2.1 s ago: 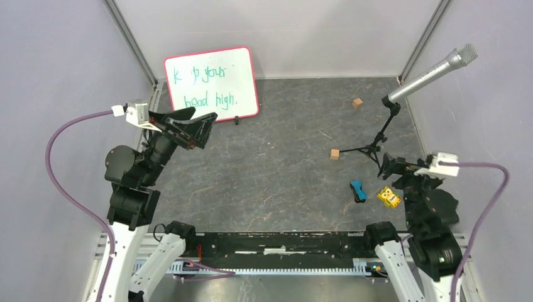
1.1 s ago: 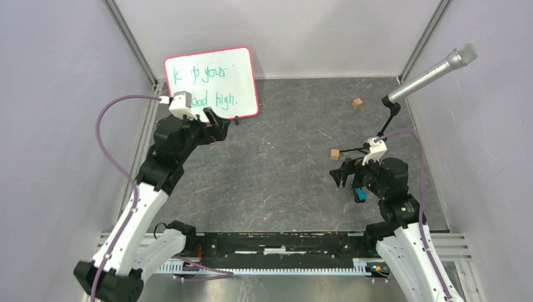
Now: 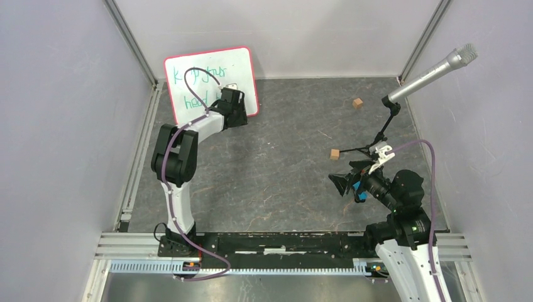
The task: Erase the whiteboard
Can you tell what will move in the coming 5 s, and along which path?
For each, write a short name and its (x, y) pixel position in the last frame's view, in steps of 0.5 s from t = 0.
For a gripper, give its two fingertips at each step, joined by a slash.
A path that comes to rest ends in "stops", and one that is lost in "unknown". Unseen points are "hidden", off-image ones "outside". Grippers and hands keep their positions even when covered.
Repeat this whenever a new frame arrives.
pink-framed whiteboard: (212, 86) (212, 86) (214, 86) (236, 95) (254, 106) stops
robot's left gripper: (234, 123)/(245, 121) (236, 123)/(240, 122) (239, 124)/(241, 124) (256, 134)/(258, 134) (275, 147)/(276, 147) (271, 149)/(291, 149) (254, 125)/(278, 129) (224, 110)/(251, 120) (222, 113)/(249, 122) (223, 113)/(250, 122) (218, 113)/(245, 121)
robot's right gripper: (329, 174)/(348, 163) (332, 173)/(352, 164) (334, 171)/(354, 164) (334, 172)/(355, 165) (336, 173)/(356, 166) (333, 174)/(353, 168) (311, 187)/(329, 180) (283, 173)/(303, 168) (267, 152)/(284, 151) (270, 148)/(280, 147) (276, 143)/(276, 143)

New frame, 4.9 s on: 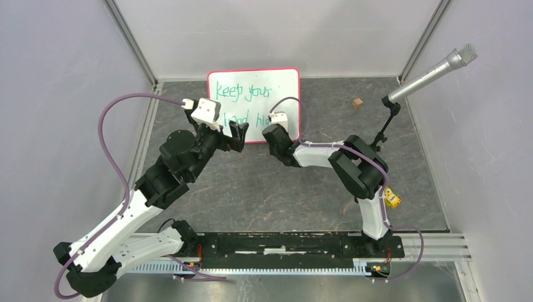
pink-framed whiteboard: (254, 105) (247, 112) (235, 139) stops
blue and black eraser: hidden (358, 191) (358, 191) (358, 191) hidden hidden hidden hidden hidden hidden (312, 175)
robot's left gripper: (219, 113)/(247, 122) (215, 113)/(242, 121) (213, 108)/(241, 119) (206, 117)/(234, 128) (206, 118)/(234, 129) (208, 118)/(235, 129) (211, 119)/(238, 129) (213, 119)/(241, 131) (214, 119)/(241, 131) (215, 120)/(242, 131) (221, 120)/(247, 132)
robot's right gripper: (275, 144)/(277, 144) (275, 146)/(276, 146) (274, 162)/(274, 161) (285, 179)/(296, 169) (337, 175)/(358, 176) (348, 185)/(369, 189) (345, 189)/(359, 191) (349, 189)/(361, 191) (352, 188)/(359, 189) (347, 185)/(352, 185) (312, 176)/(316, 175)

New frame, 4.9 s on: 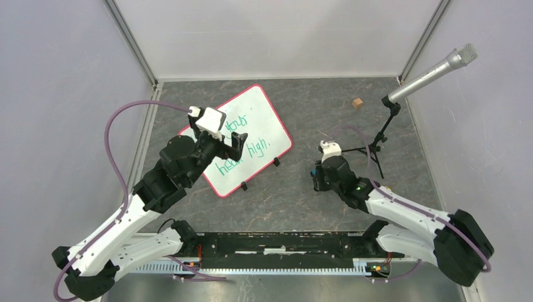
blue and black eraser: (317, 178) (276, 152) (260, 130) (255, 115) (249, 118) (241, 119) hidden (240, 121) (251, 116) (242, 123) (232, 134)
robot's left gripper: (220, 120)/(246, 132) (220, 121)/(246, 132) (218, 120)/(245, 129) (203, 101)/(226, 96) (212, 96)/(232, 92) (224, 101)/(237, 99) (230, 101)/(237, 100) stops
robot's right gripper: (315, 178)/(320, 177) (274, 149)/(278, 148) (256, 125)/(260, 124) (250, 113)/(254, 111) (247, 116)/(250, 113) (242, 115)/(245, 112) (227, 126)/(230, 123) (240, 116)/(244, 114) (252, 111)/(256, 110) (233, 125)/(236, 122) (231, 130)/(234, 127)

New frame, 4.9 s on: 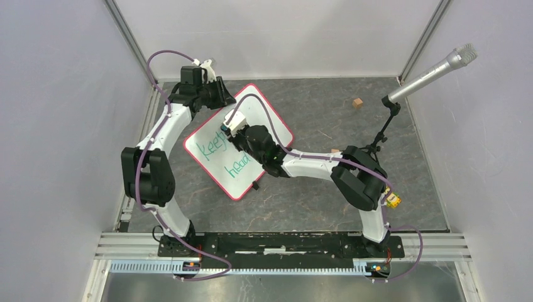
blue and black eraser: (231, 134) (238, 134) (227, 140) (235, 134) (240, 135) (242, 133) (243, 129) hidden hidden hidden hidden
robot's right gripper: (229, 131)/(232, 128) (238, 130)/(241, 127) (223, 138)/(226, 135) (232, 130)/(236, 127) (237, 131)/(240, 128) (228, 139)/(231, 135) (249, 124)/(252, 121) (215, 135)/(218, 131) (229, 131)/(232, 128) (242, 126)/(245, 124) (215, 154)/(217, 150)

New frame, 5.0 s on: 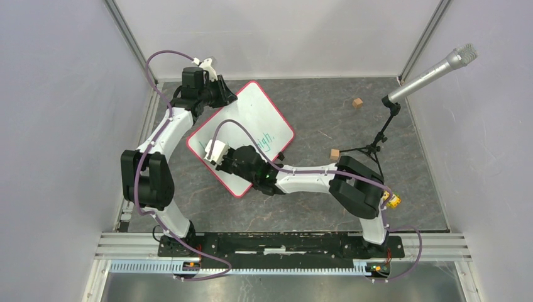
robot's right gripper: (215, 154)/(218, 150) (237, 130)/(241, 127) (221, 149)/(223, 145) (233, 136)/(236, 133) (225, 149)/(227, 145) (238, 136)/(240, 132) (211, 152)/(213, 148) (227, 126)/(230, 123) (206, 148)/(207, 143) (208, 140)/(211, 136) (208, 142)/(210, 138)

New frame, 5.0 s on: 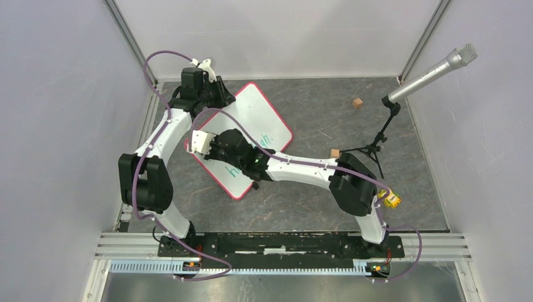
blue and black eraser: hidden hidden hidden hidden (215, 161) (221, 169) hidden (245, 142) stops
robot's right gripper: (208, 142)/(209, 138) (200, 144)/(202, 140) (211, 156)/(212, 152) (209, 144)/(210, 139) (214, 162)/(214, 158) (232, 160)/(233, 156) (256, 133)/(259, 129) (243, 143)/(257, 126) (243, 143)/(253, 129) (241, 141)/(247, 132) (249, 135)/(253, 132)

